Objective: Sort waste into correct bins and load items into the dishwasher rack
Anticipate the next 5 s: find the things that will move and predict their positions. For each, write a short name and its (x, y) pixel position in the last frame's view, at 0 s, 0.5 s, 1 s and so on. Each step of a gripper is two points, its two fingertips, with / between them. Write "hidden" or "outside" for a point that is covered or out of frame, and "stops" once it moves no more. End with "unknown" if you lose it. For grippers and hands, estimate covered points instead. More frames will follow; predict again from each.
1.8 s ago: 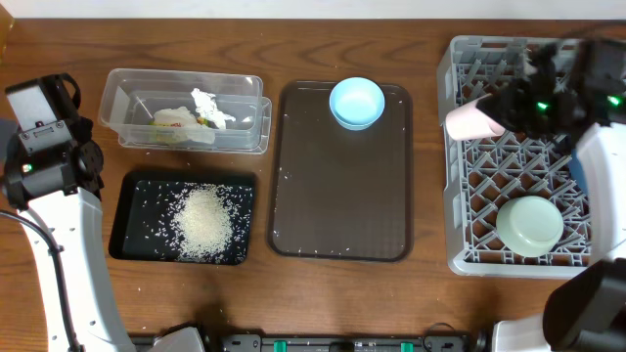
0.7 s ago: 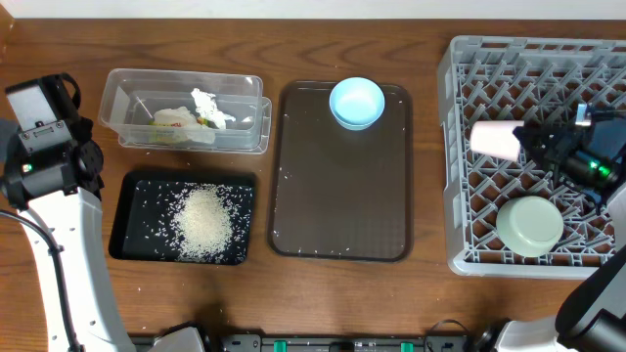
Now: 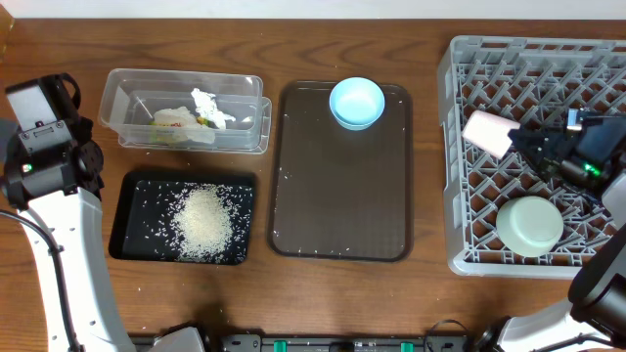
pink cup: (490, 134) (513, 129) (530, 118) (535, 114) (534, 112) (530, 114) (512, 128) (494, 142) (491, 128) (500, 128) (508, 128)
robot's right gripper: (511, 134)/(511, 134) (528, 137)/(528, 137) (556, 141)/(558, 144) (552, 127)/(558, 135) (542, 105)/(566, 120) (530, 111)/(548, 120) (527, 117)/(527, 117) (488, 142)/(488, 142) (483, 127)/(483, 127) (493, 139)/(493, 139) (502, 139)/(503, 139)

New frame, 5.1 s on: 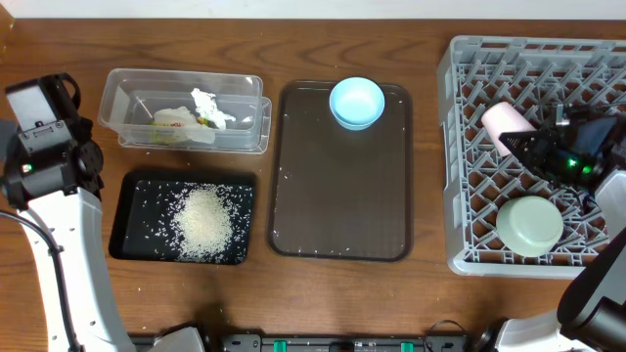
pink cup: (510, 128) (513, 126) (513, 147) (512, 154) hidden hidden hidden (512, 155) hidden hidden hidden
robot's right gripper: (502, 139)/(503, 139) (504, 145)/(506, 147) (526, 148)/(539, 160) (532, 128)/(532, 128) (473, 140)/(480, 142) (466, 146)/(496, 159) (442, 149)/(469, 158) (456, 158)/(465, 161) (460, 162)/(462, 162) (455, 166)/(456, 167) (451, 167)/(456, 167)

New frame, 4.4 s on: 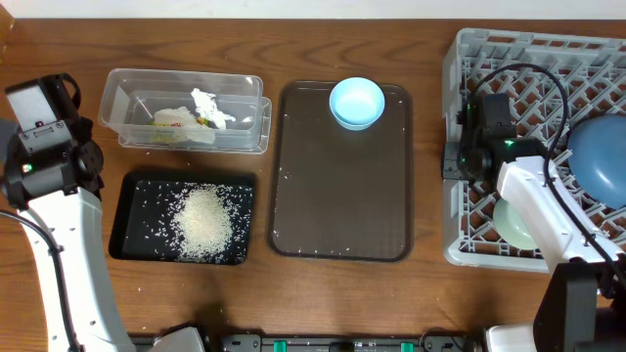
small light blue bowl: (357, 104) (357, 104) (357, 104) (357, 104) (357, 104) (357, 104) (357, 104) hidden hidden (504, 50) (516, 68)
robot's right gripper: (455, 165)/(457, 165) (453, 168)/(456, 168) (436, 143)/(468, 144) (374, 58)/(420, 50) (316, 103)/(354, 84) (321, 119)/(341, 106) (333, 123)/(340, 118) (336, 120)/(336, 120) (385, 72)/(385, 72) (517, 38)/(517, 38) (508, 57)/(508, 57)

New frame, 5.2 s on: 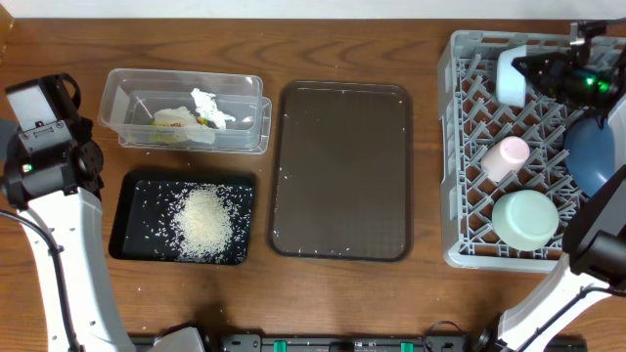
robot's right gripper: (515, 62)/(515, 62) (522, 63)/(522, 63) (534, 69)/(534, 69) (527, 69)/(531, 73) (478, 51)/(499, 53) (477, 64)/(499, 64) (485, 68)/(501, 68) (485, 74)/(487, 74) (492, 47)/(492, 47) (508, 61)/(508, 61) (530, 68)/(530, 68)

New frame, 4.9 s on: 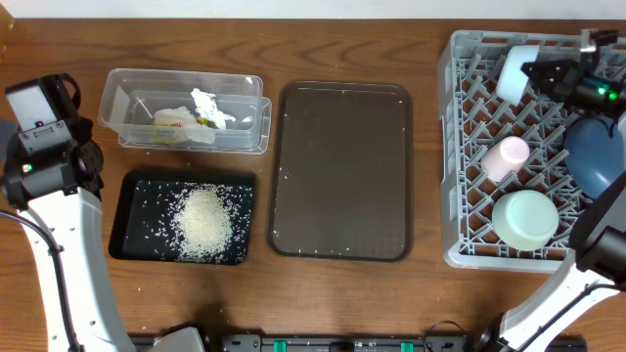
small light blue bowl: (517, 74) (531, 83) (539, 96) (539, 112) (538, 112) (538, 112) (538, 113) (541, 119) stops
robot's right gripper: (525, 67)/(525, 67) (548, 73)/(547, 74) (567, 83)/(567, 87) (614, 69)/(617, 74) (538, 81)/(538, 81) (555, 101)/(555, 101) (547, 101)/(547, 101) (555, 112)/(555, 112) (571, 111)/(571, 111) (559, 104)/(559, 104) (565, 110)/(565, 110)

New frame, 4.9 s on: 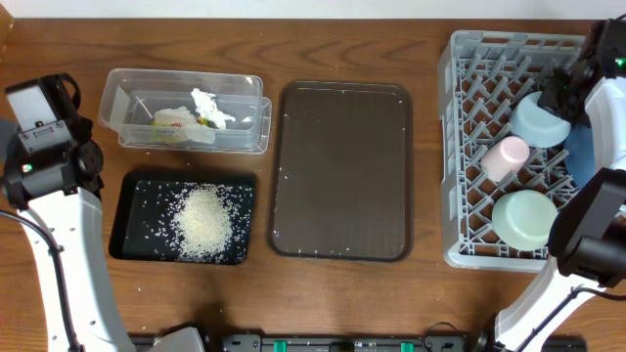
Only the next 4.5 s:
robot's right gripper: (564, 109)/(564, 109) (565, 114)/(565, 114) (564, 115)/(565, 116) (581, 93)/(603, 107) (520, 152)/(538, 161) (491, 197)/(538, 229) (487, 202)/(534, 233) (474, 191)/(524, 214) (438, 181)/(484, 176) (425, 210)/(471, 193)

